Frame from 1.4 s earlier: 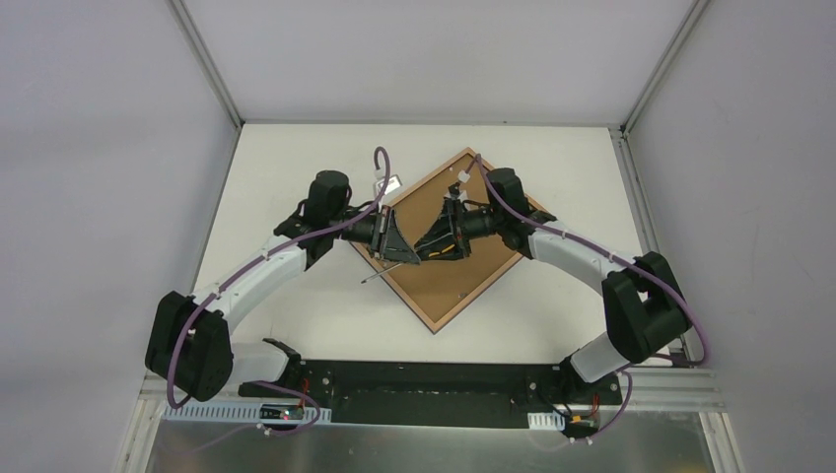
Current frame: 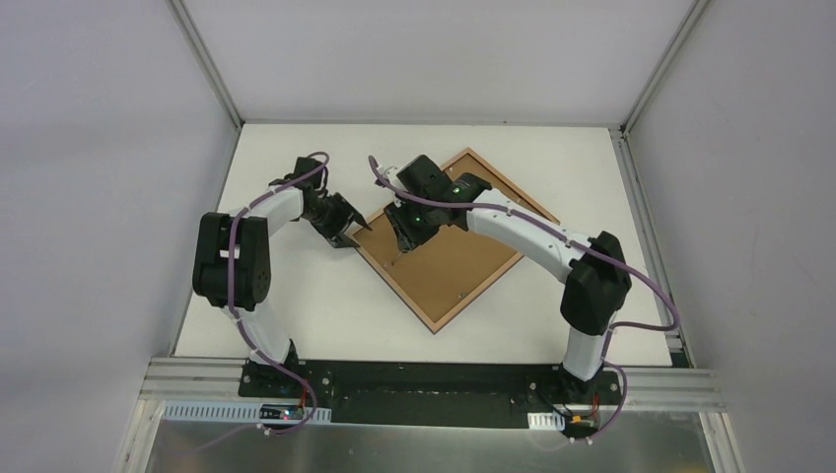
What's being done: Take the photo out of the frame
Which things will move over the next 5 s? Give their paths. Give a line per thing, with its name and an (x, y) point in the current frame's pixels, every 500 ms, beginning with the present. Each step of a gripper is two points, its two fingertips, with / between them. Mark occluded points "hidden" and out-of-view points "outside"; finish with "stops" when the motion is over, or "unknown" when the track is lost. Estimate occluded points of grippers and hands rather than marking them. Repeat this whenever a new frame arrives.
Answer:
black and orange screwdriver: (404, 246) (401, 248) (398, 251) (397, 253) (400, 255) stops
robot's left gripper: (360, 243)/(371, 228) (355, 254)/(368, 238) (352, 256)/(362, 244) stops
robot's right gripper: (401, 248)/(409, 241) (388, 248)/(396, 241) (389, 256)/(396, 248) (402, 268)/(410, 260) (413, 274)/(420, 266) (407, 265)/(416, 258) (396, 260)/(405, 253) (397, 265)/(406, 259) (399, 269)/(409, 263) (394, 266)/(404, 260) (398, 272)/(407, 266)

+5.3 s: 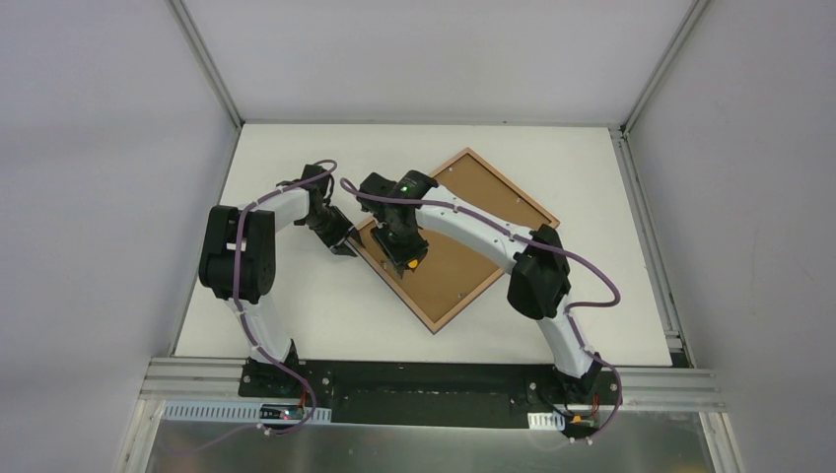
black and orange screwdriver: (400, 264) (400, 265) (404, 270) (409, 265) (415, 258) (433, 272) (427, 280) (421, 276) (415, 262) (413, 250) (416, 246)
robot's left gripper: (353, 254)/(361, 247) (353, 255)/(361, 248) (353, 255)/(360, 248) (353, 256)/(360, 248) (346, 257)/(365, 243) (411, 237)/(425, 236) (430, 269)/(434, 271) (431, 287)/(431, 288) (428, 267)/(430, 268) (428, 250)/(431, 251) (425, 249)/(431, 250)
robot's right gripper: (402, 275)/(412, 269) (401, 280)/(410, 274) (408, 286)/(418, 280) (409, 287)/(419, 281) (417, 272)/(428, 268) (436, 286)/(444, 289) (435, 291)/(439, 296) (431, 284)/(435, 290) (426, 246)/(443, 273) (412, 222)/(424, 239) (417, 230)/(424, 237)

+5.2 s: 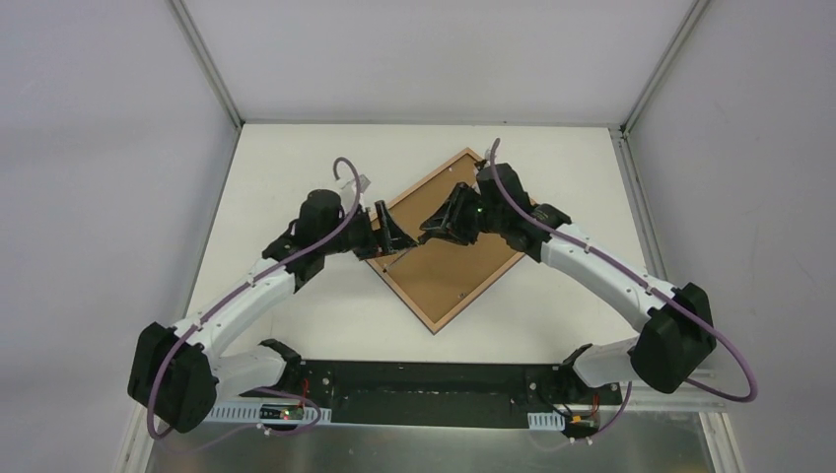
black and orange screwdriver: (418, 244) (407, 234) (387, 236) (384, 238) (380, 239) (379, 244) (382, 247) (468, 237) (528, 262) (538, 275) (527, 259)
robot's left gripper: (395, 245)/(414, 239) (343, 264)/(362, 247) (349, 263)/(363, 250) (352, 260)/(361, 251) (352, 259)/(360, 252) (352, 260)/(359, 253) (350, 260)/(358, 253) (353, 259)/(376, 245) (388, 301)/(414, 282) (412, 301)/(419, 294) (380, 291)/(383, 289)
robot's right gripper: (422, 228)/(430, 233) (402, 220)/(412, 219) (381, 223)/(391, 220) (376, 225)/(387, 221) (371, 230)/(381, 226) (373, 237)/(382, 231) (376, 239)/(386, 233) (461, 227)/(474, 225) (531, 250)/(543, 254) (537, 266)/(549, 269) (524, 249)/(536, 252)

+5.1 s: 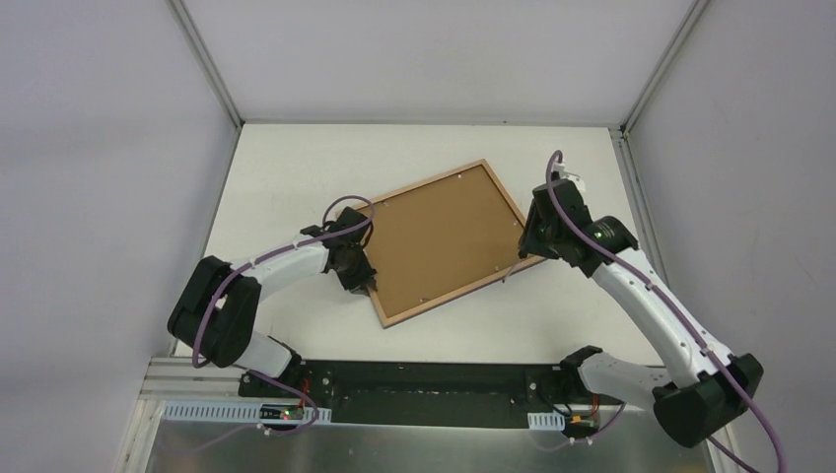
wooden picture frame: (438, 239) (431, 243) (429, 245) (429, 245) (428, 243) (414, 231) (401, 218) stops
black and orange screwdriver: (524, 253) (525, 236) (518, 241) (507, 252) (505, 231) (523, 237) (522, 234) (512, 233) (507, 239) (503, 243) (496, 245)
robot's left gripper: (369, 290)/(372, 288) (364, 295)/(367, 293) (361, 300)/(364, 298) (361, 300)/(364, 298) (359, 297)/(362, 296) (337, 271)/(340, 270) (310, 262)/(339, 243) (352, 284)/(366, 248) (404, 274)/(412, 251) (397, 280)/(401, 261) (385, 276)/(387, 265)
robot's right gripper: (522, 241)/(534, 244) (526, 224)/(536, 230) (527, 232)/(536, 239) (512, 241)/(521, 248) (508, 218)/(518, 225) (525, 225)/(536, 228) (521, 221)/(533, 224) (510, 220)/(521, 223) (505, 226)/(516, 229) (500, 230)/(512, 233) (495, 232)/(506, 234)

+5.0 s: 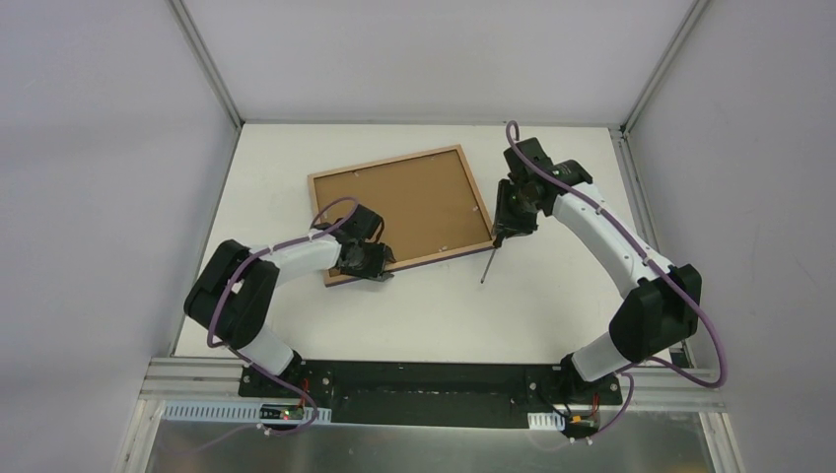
wooden picture frame: (398, 213) (396, 227) (393, 246) stops
black and orange screwdriver: (496, 246) (490, 239) (469, 228) (462, 251) (464, 241) (464, 240) (464, 259) stops
robot's left gripper: (385, 275)/(388, 264) (353, 286)/(358, 279) (340, 295)/(347, 289) stops
robot's right gripper: (495, 232)/(506, 234) (487, 227)/(499, 228) (466, 214)/(477, 216) (456, 241)/(467, 239) (459, 222)/(471, 219) (452, 225)/(463, 221) (454, 239)/(465, 235) (444, 230)/(455, 226) (450, 236)/(461, 232) stops

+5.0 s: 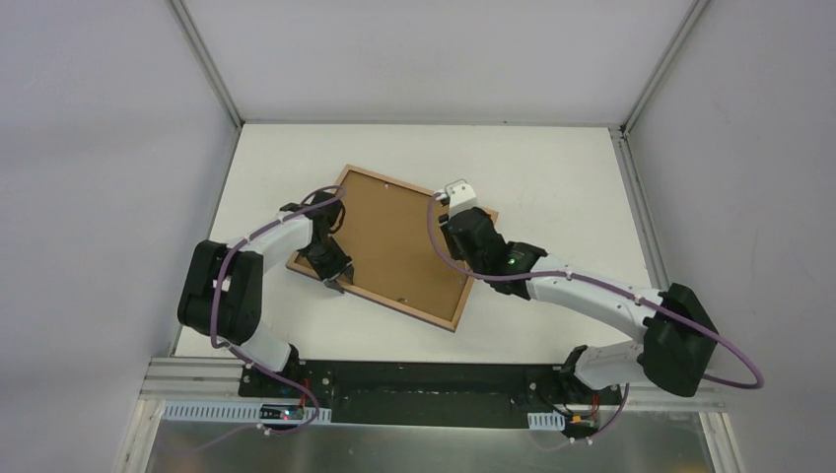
black and orange screwdriver: (460, 256) (462, 264) (467, 238) (463, 245) (453, 250) (449, 263) (421, 286) (402, 301) (398, 307) (397, 308) (393, 300)
robot's left gripper: (340, 291)/(347, 286) (340, 290)/(347, 286) (340, 290)/(347, 286) (340, 290)/(347, 286) (336, 283)/(353, 277) (355, 265)/(375, 252) (360, 292)/(374, 274) (348, 300)/(363, 280) (347, 291)/(349, 288) stops
robot's right gripper: (450, 234)/(461, 229) (453, 243)/(464, 240) (462, 222)/(473, 222) (451, 239)/(462, 237) (440, 233)/(450, 228) (437, 242)/(447, 237) (416, 282)/(421, 270) (409, 303)/(410, 291) (406, 308)/(406, 296) (403, 304)/(404, 292) (399, 296)/(401, 284)

